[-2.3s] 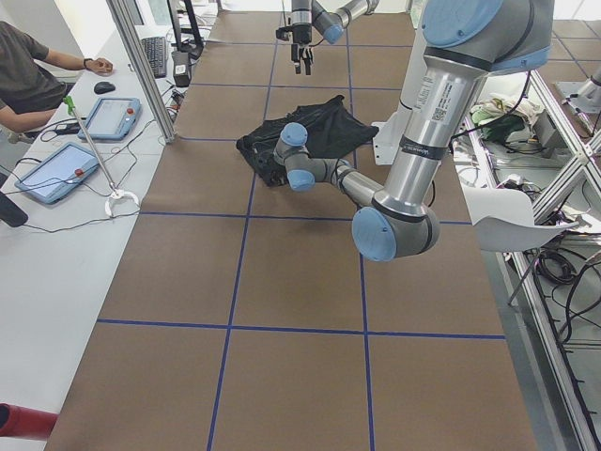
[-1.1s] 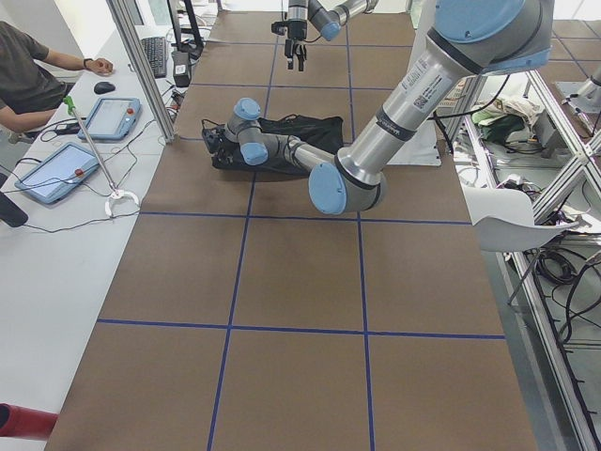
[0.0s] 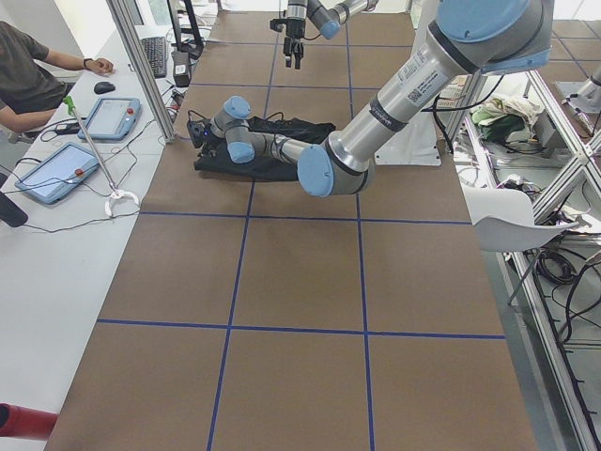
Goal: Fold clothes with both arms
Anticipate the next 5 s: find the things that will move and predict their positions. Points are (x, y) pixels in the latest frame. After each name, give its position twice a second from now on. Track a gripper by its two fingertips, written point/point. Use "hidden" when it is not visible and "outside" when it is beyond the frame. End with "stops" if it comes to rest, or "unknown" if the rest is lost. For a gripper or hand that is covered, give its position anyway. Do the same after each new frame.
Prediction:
robot's left gripper: (199, 154)/(197, 148) (201, 163)/(196, 141) (212, 166)/(209, 143) (213, 168)/(211, 145) stops
robot's right gripper: (289, 66)/(297, 68) (293, 76)/(297, 76) (309, 100)/(311, 97) (320, 118)/(319, 111) (318, 127)/(317, 120) (318, 126)/(318, 125) (318, 120)/(318, 120) (324, 104)/(324, 104) (326, 105)/(326, 101) (317, 110)/(315, 101) (296, 128)/(294, 116)

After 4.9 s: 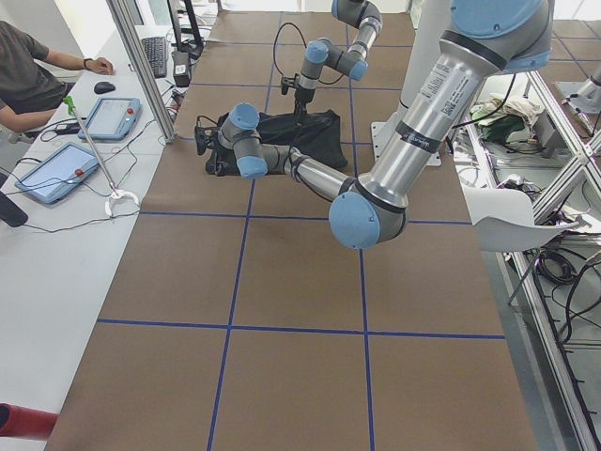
robot's right gripper: (297, 127)/(296, 115) (287, 134)/(286, 121) (280, 127)/(278, 114) (274, 105)/(270, 93) (284, 112)/(280, 100) (307, 122)/(302, 109) (315, 126)/(309, 113) (311, 118)/(305, 105) (312, 100)/(305, 88) (294, 105)/(289, 94) (264, 125)/(263, 120)

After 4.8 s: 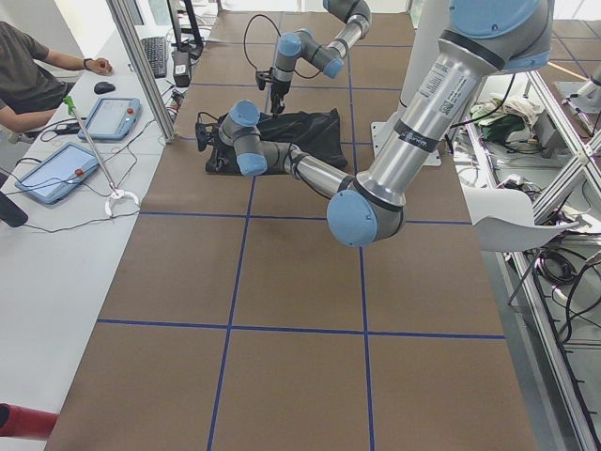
robot's left gripper: (215, 168)/(213, 145) (215, 169)/(213, 146) (216, 169)/(213, 146) (215, 169)/(213, 146) (215, 168)/(213, 145) (215, 167)/(212, 144) (215, 165)/(212, 143) (219, 164)/(216, 141) (264, 152)/(262, 129) (306, 161)/(303, 139) (323, 166)/(319, 146)
robot's right gripper: (274, 118)/(272, 111) (260, 129)/(259, 125) (259, 132)/(258, 125) (262, 135)/(260, 127) (261, 132)/(261, 131) (259, 122)/(259, 122) (267, 110)/(267, 110) (267, 106)/(265, 101) (278, 87)/(280, 80) (304, 83)/(308, 78) (313, 86)/(317, 82)

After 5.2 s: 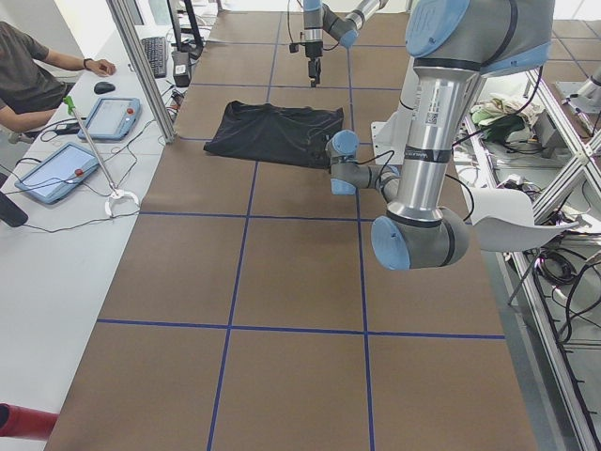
robot's left gripper: (328, 166)/(324, 146) (334, 166)/(331, 149) (334, 156)/(333, 151) (336, 147)/(336, 147) (336, 147)/(336, 147) (336, 147)/(336, 147) (336, 147)/(336, 146) (336, 147)/(336, 146) (336, 147)/(336, 146) (339, 138)/(338, 137) (349, 120)/(349, 119)
robot's right gripper: (314, 86)/(318, 83) (315, 86)/(319, 83) (316, 90)/(321, 87) (327, 108)/(334, 102) (330, 120)/(338, 110) (327, 120)/(334, 111) (327, 124)/(334, 113) (330, 124)/(333, 119) (332, 122)/(333, 121) (341, 112)/(341, 111) (347, 94)/(347, 94)

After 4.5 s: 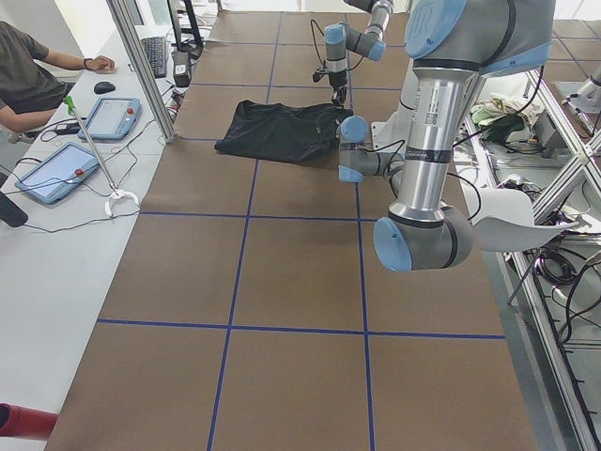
black garment: (283, 132) (277, 128) (272, 124) (266, 121) (264, 122) (261, 123) stops
robot's left gripper: (339, 137)/(339, 137) (349, 119)/(349, 118) (324, 102)/(324, 101) (271, 110)/(271, 109) (239, 122)/(239, 121) (232, 123)/(232, 123) (234, 129)/(229, 118) (238, 139)/(230, 117) (226, 171)/(224, 144) (204, 241)/(216, 214) (201, 282)/(218, 255)
robot's right gripper: (342, 111)/(342, 111) (346, 93)/(347, 93) (313, 71)/(314, 71) (280, 71)/(280, 71) (263, 81)/(264, 80) (260, 84)/(260, 83) (251, 85)/(257, 82) (242, 78)/(254, 74) (238, 61)/(248, 58) (248, 46)/(251, 36) (267, 24)/(265, 14)

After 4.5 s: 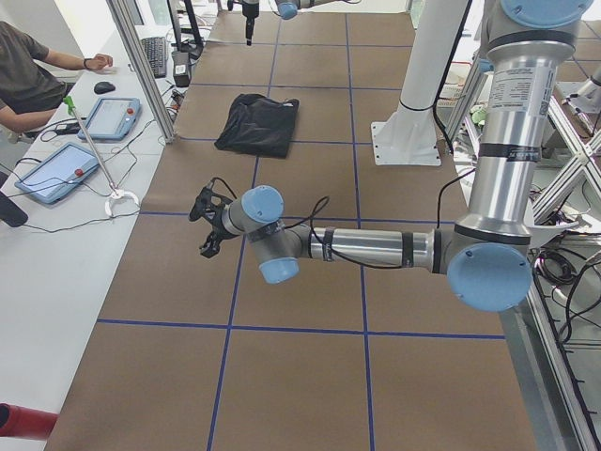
robot's left gripper: (203, 244)/(216, 217) (201, 283)/(218, 256) (213, 297)/(233, 271) (234, 303)/(252, 277) (271, 314)/(285, 285) (276, 320)/(289, 289) (272, 317)/(285, 286) (271, 317)/(284, 286) (272, 330)/(284, 298) (273, 336)/(284, 302) (272, 335)/(283, 302)
robot's right gripper: (249, 45)/(251, 35) (268, 23)/(266, 13) (280, 13)/(279, 4) (290, 10)/(289, 1) (297, 11)/(297, 3) (302, 10)/(303, 2) stops

